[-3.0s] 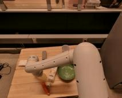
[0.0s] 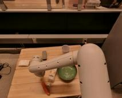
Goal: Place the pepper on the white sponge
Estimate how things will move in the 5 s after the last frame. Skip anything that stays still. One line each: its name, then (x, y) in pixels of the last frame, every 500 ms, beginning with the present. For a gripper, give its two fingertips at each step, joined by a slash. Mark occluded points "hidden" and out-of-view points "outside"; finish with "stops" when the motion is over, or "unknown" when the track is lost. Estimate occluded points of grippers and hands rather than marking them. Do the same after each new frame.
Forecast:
robot's right gripper: (45, 78)/(38, 76) (47, 78)/(35, 75) (47, 78)/(35, 76) (47, 78)/(34, 76) (46, 79)/(33, 79) (46, 80)/(33, 81) (47, 81)/(33, 83) (48, 82)/(34, 84) (48, 82)/(35, 86) (49, 83)/(35, 88) (45, 84)/(38, 87)

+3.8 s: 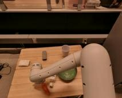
red pepper: (46, 88) (46, 88) (46, 88) (45, 89) (43, 88) (43, 86) (43, 84) (42, 82) (41, 80) (41, 79) (41, 78)
robot's right gripper: (48, 82)/(34, 85) (48, 83)/(35, 87) (46, 84)/(37, 88) (43, 85)/(41, 86) (42, 84)/(42, 84) (42, 82)/(42, 82) (42, 80)/(41, 80) (41, 77)/(40, 77) (41, 75)/(40, 75) (41, 74)/(40, 74) (40, 73)/(39, 74)

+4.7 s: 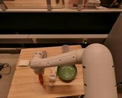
red pepper: (41, 78) (41, 78) (40, 77) (40, 76) (40, 74) (39, 71) (37, 70) (36, 68) (35, 66) (32, 64) (29, 63)
robot's right gripper: (40, 74)/(40, 74) (40, 73)/(39, 73) (40, 73)/(39, 73) (40, 72)/(39, 72) (40, 70)/(39, 70) (39, 67)/(38, 67) (37, 66)/(37, 66) (36, 64)/(35, 64) (35, 62)/(34, 62) (32, 60)/(31, 60) (28, 59)/(27, 59)

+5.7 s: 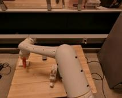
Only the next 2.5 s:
white sponge: (24, 63) (24, 63) (24, 63) (25, 63) (25, 62) (27, 62)
robot's right gripper: (25, 59)/(24, 59) (24, 59)/(23, 59) (24, 59)/(23, 59) (27, 59)/(23, 59) (30, 58)/(19, 59) (31, 58)/(18, 58)

